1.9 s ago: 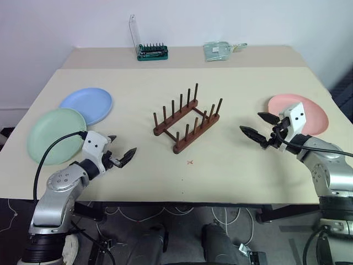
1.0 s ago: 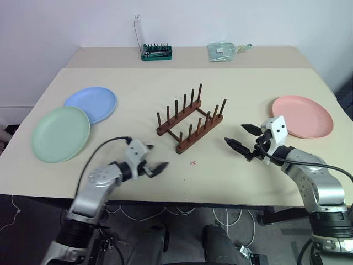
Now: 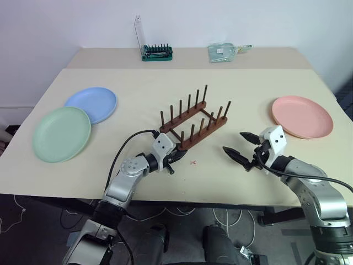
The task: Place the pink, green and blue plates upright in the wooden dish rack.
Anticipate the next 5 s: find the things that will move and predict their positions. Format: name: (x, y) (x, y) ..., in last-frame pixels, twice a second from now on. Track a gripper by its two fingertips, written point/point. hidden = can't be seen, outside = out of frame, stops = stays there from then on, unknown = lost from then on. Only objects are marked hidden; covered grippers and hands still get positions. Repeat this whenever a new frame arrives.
wooden dish rack: (194, 120) (206, 125) (201, 125) (205, 120) (202, 111) stops
pink plate: (303, 117) (303, 117) (296, 114) (301, 117) (297, 115) (293, 114) (295, 114) (285, 80) (253, 70) (231, 76) (230, 87)
green plate: (62, 135) (61, 135) (56, 139) (61, 135) (59, 137) (55, 140) stops
blue plate: (90, 106) (90, 105) (84, 109) (89, 107) (87, 109) (83, 111) stops
left gripper: (183, 147)/(188, 150) (186, 142)/(191, 153) (174, 152)/(179, 162) (186, 146)/(188, 147) (173, 130)/(175, 131) (163, 148)/(165, 149) (159, 148)/(161, 150) (160, 147)/(163, 149) (161, 148)/(163, 149) (161, 149)/(163, 150) (133, 136)/(142, 136)
right gripper: (223, 146)/(240, 132) (225, 155)/(243, 141) (233, 151)/(240, 146) (224, 137)/(227, 136) (225, 131)/(228, 129) (257, 128)/(268, 122) (268, 123)/(274, 119) (262, 98)/(268, 95) (243, 79)/(248, 77) (231, 70)/(234, 70) (217, 81)/(222, 75)

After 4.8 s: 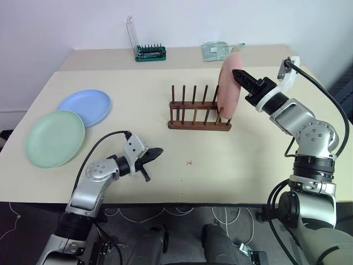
wooden dish rack: (201, 110) (200, 110) (200, 110) (199, 110) (198, 110) (198, 110) (196, 110) (195, 110) stops
pink plate: (229, 86) (230, 88) (231, 91) (229, 92) (227, 92) (227, 92) (225, 91) (224, 91) stops
green plate: (56, 139) (54, 138) (54, 137) (55, 138) (57, 139) (75, 112) (128, 54) (150, 57) (163, 43) (179, 47) (192, 69)
blue plate: (84, 109) (83, 108) (83, 108) (81, 107) (79, 106) (79, 107) (76, 108) stops
left gripper: (161, 149)/(163, 150) (91, 118)/(110, 116) (11, 103)/(42, 97) (21, 132)/(39, 130) (32, 161)/(36, 163) (44, 127)/(47, 130) (91, 58)/(95, 61) (112, 57)/(116, 60) (61, 55)/(82, 51) (66, 76)/(93, 74) (125, 116)/(144, 123)
right gripper: (232, 70)/(236, 70) (195, 97)/(202, 81) (165, 120)/(175, 93) (161, 124)/(170, 97) (157, 128)/(165, 101) (156, 125)/(164, 97) (153, 112)/(157, 81) (158, 96)/(156, 83) (162, 81)/(165, 73) (171, 72)/(177, 70) (186, 72)/(190, 72)

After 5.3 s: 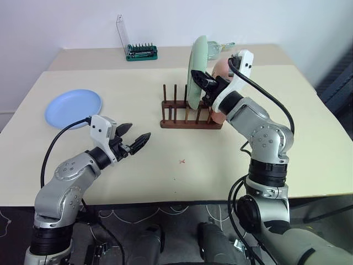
wooden dish rack: (192, 109) (192, 109) (191, 109) (191, 109) (191, 109) (190, 109) (187, 109) (187, 109) (186, 109) stops
pink plate: (221, 91) (221, 91) (220, 91) (220, 91) (220, 91) (219, 91) (216, 91) (216, 91) (215, 91) stops
green plate: (197, 73) (195, 84) (194, 90) (194, 90) (194, 90) (193, 90) (190, 90) (190, 90) stops
blue plate: (73, 109) (73, 109) (73, 109) (74, 109) (74, 108) (92, 89) (125, 48) (139, 52) (141, 45) (136, 40) (141, 38)
left gripper: (132, 124)/(151, 132) (130, 123)/(149, 131) (126, 121)/(146, 129) (99, 120)/(113, 125) (72, 121)/(78, 124) (67, 102)/(71, 105) (92, 58)/(96, 62) (102, 61)/(109, 64) (78, 51)/(95, 48) (12, 48)/(35, 41) (71, 123)/(97, 125)
right gripper: (191, 70)/(195, 70) (183, 68)/(195, 59) (174, 61)/(195, 40) (163, 76)/(178, 50) (152, 94)/(162, 66) (150, 101)/(156, 72) (143, 106)/(144, 76) (146, 96)/(145, 70) (146, 89)/(145, 85) (137, 84)/(137, 79) (132, 64)/(139, 61)

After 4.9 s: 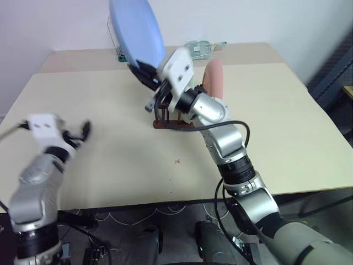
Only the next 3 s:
wooden dish rack: (184, 109) (184, 109) (184, 109) (184, 109) (189, 109) stops
pink plate: (212, 91) (212, 91) (212, 91) (212, 91) (218, 91) stops
green plate: (187, 90) (187, 90) (187, 90) (187, 90) (192, 90) stops
blue plate: (137, 30) (156, 67) (159, 80) (161, 88) (166, 90) stops
left gripper: (62, 121)/(89, 121) (108, 132)/(129, 139) (117, 135)/(137, 143) (124, 137)/(143, 146) (124, 138)/(143, 147) (126, 134)/(145, 143) (123, 131)/(142, 140)
right gripper: (128, 65)/(136, 60) (147, 63)/(152, 63) (146, 63)/(154, 63) (146, 59)/(160, 57) (191, 61)/(207, 52) (236, 100)/(250, 87) (245, 125)/(258, 114)

